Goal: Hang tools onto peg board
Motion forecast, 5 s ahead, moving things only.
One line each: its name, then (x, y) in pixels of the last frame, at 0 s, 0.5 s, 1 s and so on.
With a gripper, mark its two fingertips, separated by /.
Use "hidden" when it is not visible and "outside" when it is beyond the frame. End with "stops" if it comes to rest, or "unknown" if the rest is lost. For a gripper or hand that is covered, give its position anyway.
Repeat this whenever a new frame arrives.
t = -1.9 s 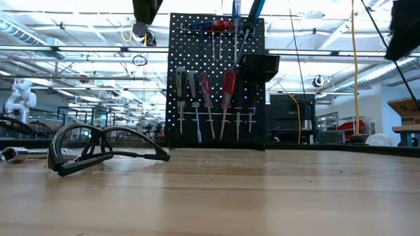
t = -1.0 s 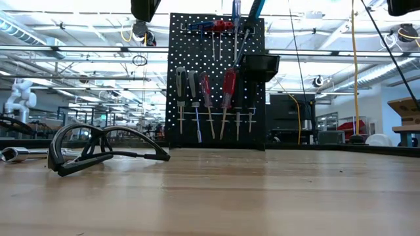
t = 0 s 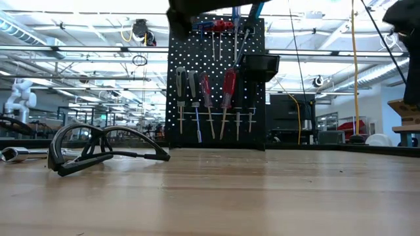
small silver socket wrench: hidden hidden hidden (408, 158) (384, 130) (321, 58) (278, 23) (265, 29) (257, 43) (259, 52) hidden
robot's left gripper: outside (274, 6)/outside (256, 40)/(252, 20) outside outside (168, 1)/outside (145, 26)/(139, 18) (139, 26)/(135, 17) (137, 29)/(131, 18) (135, 26)/(128, 15) (135, 26)/(128, 15)
robot's right gripper: (408, 104)/outside (413, 153)/outside (416, 171)/outside outside (392, 143)/(396, 143) (316, 59)/(318, 60) (270, 19)/(272, 20) (270, 32)/(271, 33) (256, 44)/(257, 45) (259, 51)/(260, 52) (254, 50)/(264, 53)

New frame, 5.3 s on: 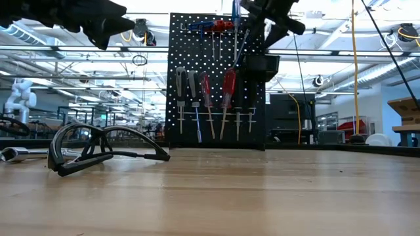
silver ratchet wrench: (60, 154) (60, 154) (60, 154) (60, 154) (60, 154) (60, 154) (65, 155) (71, 140) (93, 87) (127, 49) (137, 60)
robot's left gripper: (135, 25)/(127, 13) (135, 24)/(127, 13) (133, 26)/(125, 13) (100, 67)/(86, 53) (56, 121)/(43, 109) (74, 140)/(50, 144) (80, 162)/(59, 168) (67, 159)/(60, 160) (109, 79)/(105, 80) (120, 50)/(115, 49) (135, 72)/(131, 72)
robot's right gripper: (250, 46)/(262, 50) (240, 25)/(252, 32) (209, 50)/(224, 60) (165, 87)/(185, 98) (165, 86)/(184, 96) (165, 84)/(183, 94) (164, 84)/(183, 94) (164, 85)/(183, 95) (147, 63)/(166, 77) (138, 49)/(156, 63) (132, 41)/(150, 56)

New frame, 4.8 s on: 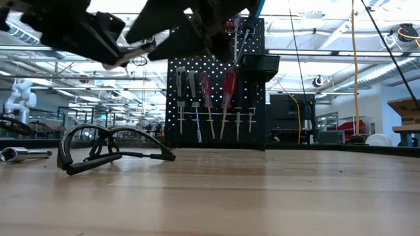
silver ratchet wrench: (129, 56) (145, 62) (146, 55) (144, 56) (147, 58) (211, 28) (255, 20) (257, 51) hidden hidden hidden
robot's left gripper: (124, 63)/(118, 63) (140, 70)/(136, 70) (142, 62)/(138, 62) (141, 62)/(138, 62) (142, 65)/(133, 64) (116, 43)/(104, 37) (103, 20)/(97, 14) (104, 20)/(98, 15) (104, 19)/(98, 15) (97, 22)/(87, 15) (60, 86)/(56, 77)
robot's right gripper: (133, 42)/(151, 57) (134, 44)/(152, 58) (136, 48)/(154, 61) (147, 60)/(154, 65) (154, 64)/(156, 65) (216, 34)/(217, 35) (257, 22)/(258, 23) (261, 46)/(262, 47) (257, 45)/(264, 48) (249, 39)/(262, 46) (242, 27)/(255, 41)

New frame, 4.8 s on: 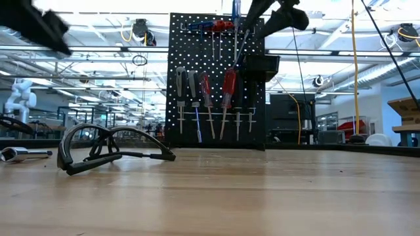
silver ratchet with socket: (25, 155) (25, 155) (25, 155) (25, 155) (27, 155) (59, 119) (118, 22) (133, 3) (150, 15) (160, 27) (167, 39)
robot's left gripper: (74, 52)/(60, 44) (55, 116)/(58, 111) (48, 142)/(58, 138) (38, 149)/(49, 147) (43, 161)/(51, 161) (69, 145)/(70, 145) (140, 2)/outside outside (161, 9)/(161, 8) (171, 24)/(172, 23) (174, 34)/(175, 33)
robot's right gripper: (245, 28)/(257, 39) (241, 41)/(253, 61) (253, 41)/(263, 63) (257, 37)/(266, 58) (254, 33)/(264, 55) (255, 31)/(264, 55) outside outside outside/(172, 22) (165, 5)/(172, 27) (174, 28)/(176, 31)

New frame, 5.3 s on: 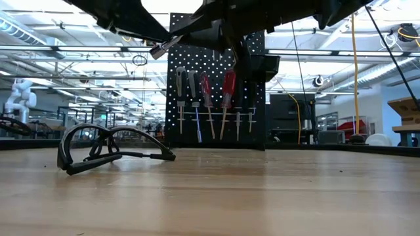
silver ratchet with socket: (169, 43) (240, 12) (261, 25) (265, 37) (269, 49) (270, 52) (269, 53) (268, 53) (263, 54) (262, 54) (259, 53)
robot's left gripper: (168, 39)/(171, 38) (128, 26)/(129, 21) (116, 41)/(117, 36) (116, 42)/(117, 37) (116, 42)/(116, 38) (115, 44)/(114, 39) (114, 47)/(113, 40) stops
robot's right gripper: (175, 34)/(177, 37) (242, 4)/(244, 5) (262, 16)/(264, 17) (258, 32)/(259, 32) (251, 36)/(265, 40) (250, 29)/(265, 36) (283, 43)/(284, 43) (277, 53)/(277, 53) (276, 49)/(276, 49) (274, 55)/(274, 55) (268, 53)/(268, 53)

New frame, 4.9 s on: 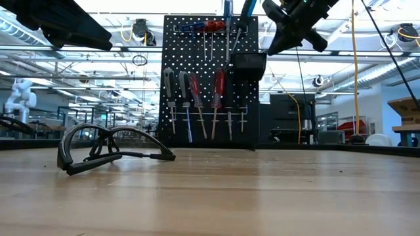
robot's left gripper: (113, 46)/(111, 39) (113, 46)/(112, 38) (53, 90)/(48, 78) outside outside (12, 129)/(12, 129) (31, 93)/(32, 92) outside outside outside outside
robot's right gripper: (268, 53)/(268, 53) (262, 43)/(262, 43) (256, 33)/(256, 33) (236, 68)/(236, 69) (233, 64)/(238, 71) (228, 59)/(234, 67) (222, 46)/(227, 56) stops

